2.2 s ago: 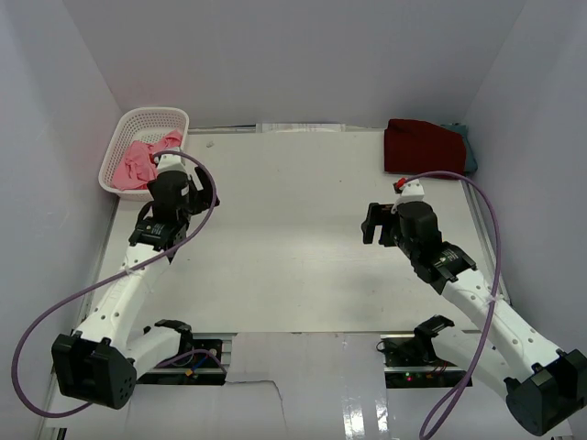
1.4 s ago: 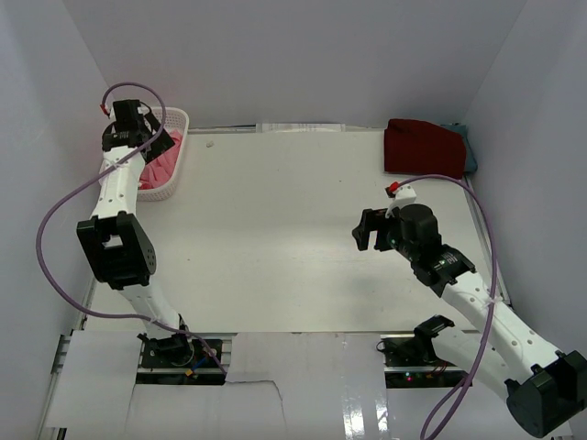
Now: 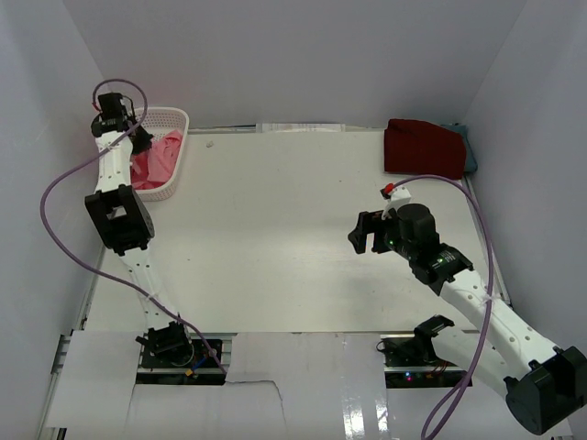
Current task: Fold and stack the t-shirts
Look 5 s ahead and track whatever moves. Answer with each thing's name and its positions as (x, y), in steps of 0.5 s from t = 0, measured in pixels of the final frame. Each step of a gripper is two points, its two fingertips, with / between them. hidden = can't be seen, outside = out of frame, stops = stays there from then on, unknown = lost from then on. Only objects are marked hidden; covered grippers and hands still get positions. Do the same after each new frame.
pink t-shirt: (149, 161) (186, 188) (231, 236) (234, 243) (262, 233) (311, 217) (316, 225) stops
robot's left gripper: (150, 145)/(150, 145) (160, 107)/(160, 107) (212, 200)/(212, 200) (249, 210)/(249, 210) (298, 191)/(298, 191) (315, 181)/(323, 172) (248, 191)/(272, 181) (221, 215)/(244, 203) (216, 216)/(239, 204) stops
robot's right gripper: (349, 235)/(375, 229) (348, 238)/(373, 233) (348, 233)/(374, 228) (347, 237)/(373, 232) (363, 231)/(391, 231) (352, 234)/(379, 231) (318, 242)/(341, 231) (299, 222)/(315, 213) (293, 220)/(304, 213) (296, 217)/(304, 212) (300, 209)/(300, 209)

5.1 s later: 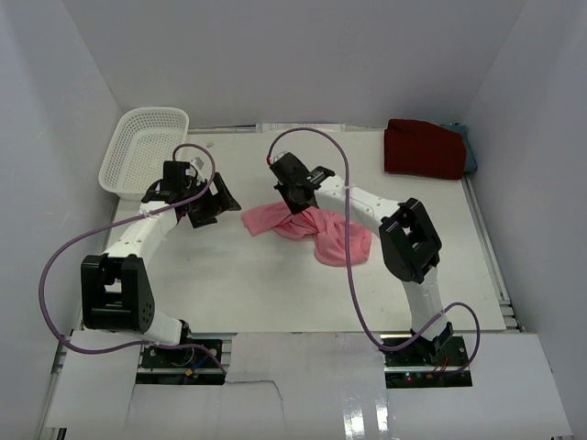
pink t-shirt: (317, 226) (315, 218) (315, 216) (316, 220) (316, 221) (316, 221) (316, 221) (316, 221) (316, 221) (319, 218) (314, 203)
robot's left gripper: (217, 219)/(239, 207) (220, 218)/(243, 209) (252, 210)/(276, 208) (245, 228)/(271, 234) (251, 254)/(274, 266) (262, 253)/(281, 265) (275, 252)/(287, 259) (271, 251)/(279, 255) (272, 253)/(285, 260) (275, 256)/(275, 256) (245, 172)/(245, 172)
robot's right gripper: (297, 207)/(297, 207) (317, 154)/(317, 154) (371, 171)/(371, 171) (368, 174)/(368, 174) (365, 175)/(365, 175) (362, 176)/(362, 176) (362, 175)/(362, 175) (363, 175)/(363, 175) (365, 176)/(365, 176) (367, 174)/(367, 174) (385, 149)/(385, 149)

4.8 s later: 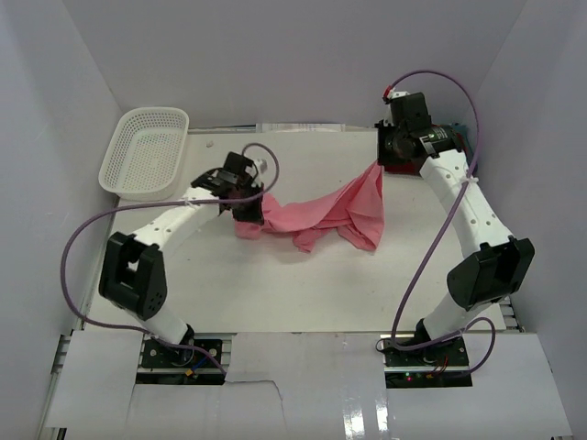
pink t-shirt: (324, 213) (295, 186) (282, 184) (273, 225) (273, 226) (273, 226) (273, 226) (273, 226) (273, 226) (285, 206) (277, 194)
robot's left gripper: (263, 223)/(263, 223) (210, 146)/(210, 146) (180, 137)/(180, 137) (191, 174)/(191, 174) (192, 179)/(192, 179) (193, 182)/(193, 182) (193, 182)/(193, 182) (193, 182)/(193, 182) (194, 182)/(194, 182) (200, 181)/(200, 181) (181, 151)/(181, 151)
robot's right gripper: (380, 159)/(380, 159) (382, 125)/(382, 125) (375, 128)/(376, 128) (293, 244)/(295, 244) (305, 249)/(323, 240) (331, 259)/(342, 255) (333, 259)/(342, 257) (331, 259)/(339, 257) (332, 255)/(332, 255) (334, 166)/(334, 166) (356, 139)/(356, 139)

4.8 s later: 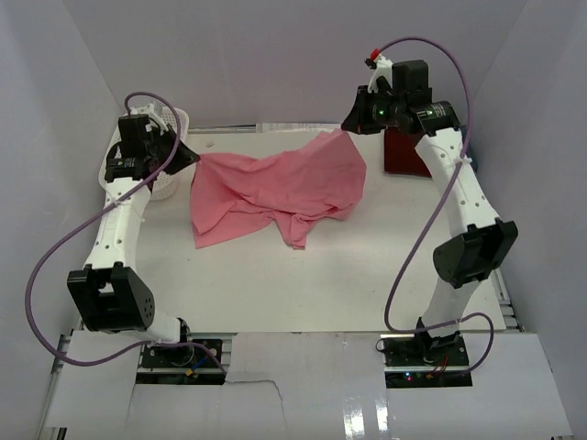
pink t-shirt: (275, 188) (280, 202) (329, 270) (301, 169) (302, 105) (301, 196) (299, 232) (298, 235) (299, 233) (299, 229) (299, 227)
robot's left gripper: (198, 156)/(198, 156) (143, 158)/(143, 158) (158, 148)/(158, 148) (192, 102)/(192, 102) (202, 113)/(202, 113) (235, 228)/(235, 228) (227, 253)/(227, 253) (218, 267)/(218, 267) (210, 283)/(210, 283) (189, 270)/(189, 270) (193, 284)/(193, 284)
robot's right gripper: (342, 126)/(342, 126) (417, 153)/(417, 153) (452, 120)/(452, 120) (389, 61)/(389, 61) (395, 92)/(395, 92) (353, 248)/(353, 248) (365, 294)/(365, 294) (380, 276)/(380, 276) (399, 262)/(399, 262) (403, 250)/(403, 250) (403, 230)/(403, 230)

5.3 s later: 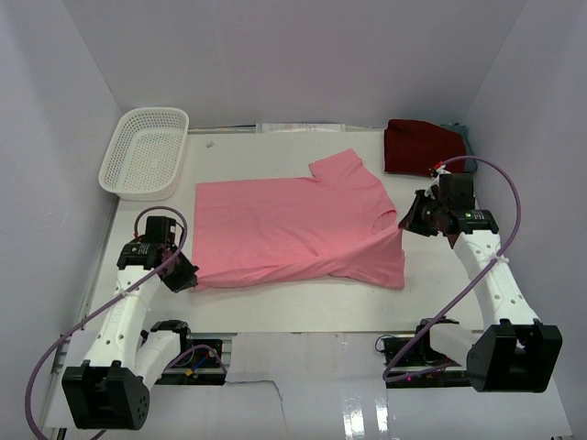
robot's left gripper: (195, 283)/(195, 283) (189, 269)/(189, 269) (190, 269)/(190, 269) (190, 268)/(190, 268) (190, 267)/(190, 267) (190, 264)/(190, 264) (180, 266)/(202, 249) (180, 238)/(204, 222) (215, 221)/(238, 208) (277, 207)/(298, 199) (317, 211)/(334, 207)
robot's right gripper: (400, 225)/(400, 225) (393, 215)/(393, 215) (381, 206)/(381, 206) (382, 195)/(382, 195) (376, 199)/(376, 199) (375, 192)/(375, 192) (364, 180)/(384, 185) (369, 219)/(394, 222) (376, 232)/(383, 232) (357, 232)/(357, 232) (349, 236)/(349, 236)

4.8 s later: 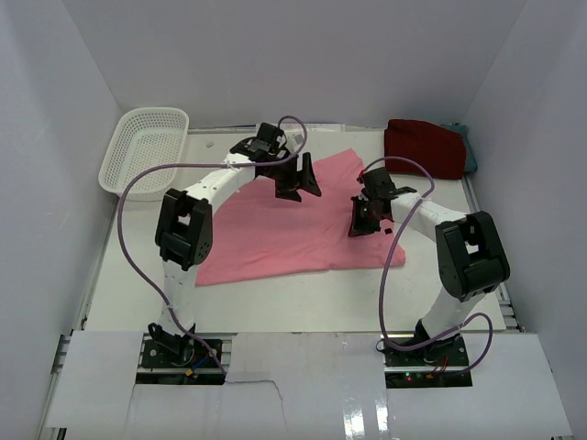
robot's left gripper: (302, 200)/(321, 195) (320, 216)/(337, 214) (325, 218)/(336, 216) (327, 224)/(335, 223) (334, 228)/(335, 228) (332, 223)/(332, 223) (335, 211)/(335, 211) (335, 205)/(336, 205) (313, 200)/(337, 200) (281, 190)/(306, 191) (243, 205)/(268, 204)
robot's right gripper: (350, 234)/(350, 234) (349, 235)/(349, 235) (349, 236)/(349, 236) (349, 236)/(349, 236) (350, 236)/(350, 236) (350, 238)/(350, 238) (348, 237)/(348, 237) (348, 237)/(348, 237) (348, 237)/(348, 237) (357, 230)/(365, 231) (356, 216)/(360, 216)

